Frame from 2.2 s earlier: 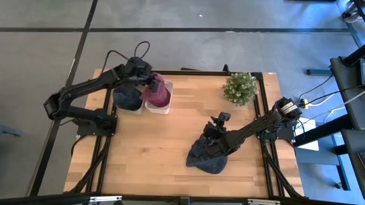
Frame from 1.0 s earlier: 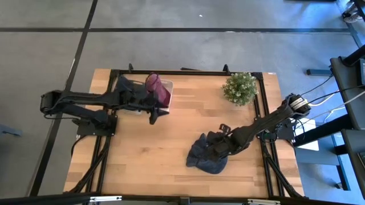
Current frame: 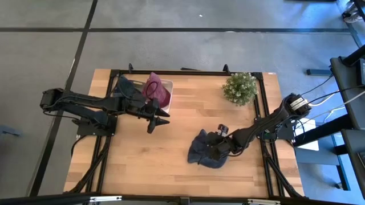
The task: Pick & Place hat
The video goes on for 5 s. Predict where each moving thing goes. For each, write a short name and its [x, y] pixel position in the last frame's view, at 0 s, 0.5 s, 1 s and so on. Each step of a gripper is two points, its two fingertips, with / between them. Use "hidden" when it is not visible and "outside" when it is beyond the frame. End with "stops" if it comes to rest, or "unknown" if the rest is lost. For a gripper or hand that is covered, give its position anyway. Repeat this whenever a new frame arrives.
dark blue denim cap: [206, 150] [207, 150] [207, 149] [203, 142] [196, 130] [191, 121] [187, 119] [184, 116] [173, 113] [151, 98] [135, 87]
robot's left gripper: [170, 116]/[170, 122] [170, 116]/[170, 122] [170, 116]/[170, 122] [170, 116]/[170, 122] [170, 112]/[171, 118] [170, 114]/[170, 121] [172, 113]/[172, 120] [172, 115]/[172, 118] [171, 114]/[171, 116] [151, 91]/[151, 92] [123, 76]/[125, 77]
robot's right gripper: [208, 144]/[210, 140] [211, 142]/[214, 137] [209, 143]/[212, 139] [208, 138]/[208, 138] [200, 126]/[200, 126] [190, 115]/[190, 115] [186, 114]/[186, 114] [185, 112]/[185, 112] [184, 115]/[185, 112] [200, 105]/[202, 100] [209, 108]/[213, 104]

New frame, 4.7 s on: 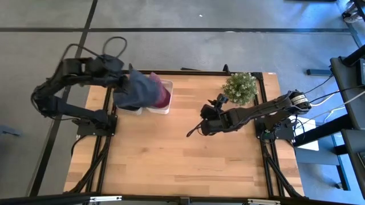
dark blue denim cap: [141, 89] [131, 85] [130, 87] [129, 89] [129, 89] [129, 90] [129, 90] [129, 90] [128, 89] stops
robot's left gripper: [133, 81]/[134, 82] [124, 74]/[125, 74] [127, 77]/[129, 78] [133, 79]/[134, 80] [133, 78]/[135, 79] [130, 76]/[131, 77] [131, 77]/[132, 78] [128, 83]/[129, 84] [126, 80]/[127, 81] [124, 80]/[125, 80] [122, 88]/[124, 89]
robot's right gripper: [205, 106]/[208, 101] [211, 109]/[215, 105] [211, 109]/[215, 105] [211, 109]/[214, 105] [211, 109]/[214, 105] [210, 109]/[213, 105] [209, 109]/[213, 105] stops

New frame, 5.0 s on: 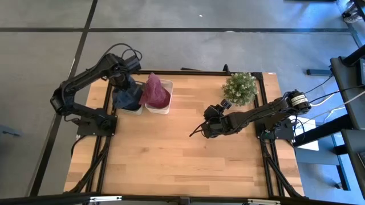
robot's left gripper: [122, 88]/[124, 89] [116, 83]/[118, 85] [123, 83]/[126, 85] [140, 109]/[140, 112] [150, 111]/[150, 114] [150, 118]/[149, 121] [149, 119]/[148, 122] [146, 114]/[146, 117] [144, 108]/[145, 111] stops
robot's right gripper: [206, 110]/[210, 106] [206, 110]/[210, 106] [204, 114]/[207, 109] [198, 118]/[201, 113] [192, 125]/[196, 120] [195, 131]/[197, 125] [202, 124]/[204, 119] [214, 120]/[215, 115] [218, 118]/[219, 113] [224, 114]/[226, 109] [231, 112]/[232, 106]

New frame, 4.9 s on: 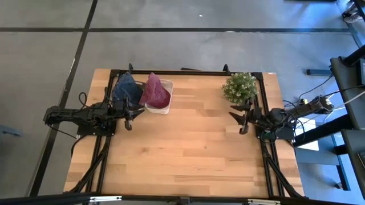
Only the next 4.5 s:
robot's right gripper: [229, 112]/[230, 107] [239, 107]/[240, 101] [240, 96]/[243, 93] [240, 96]/[243, 93] [240, 96]/[243, 93] [240, 96]/[243, 93] [237, 99]/[240, 95] [232, 118]/[232, 112] stops

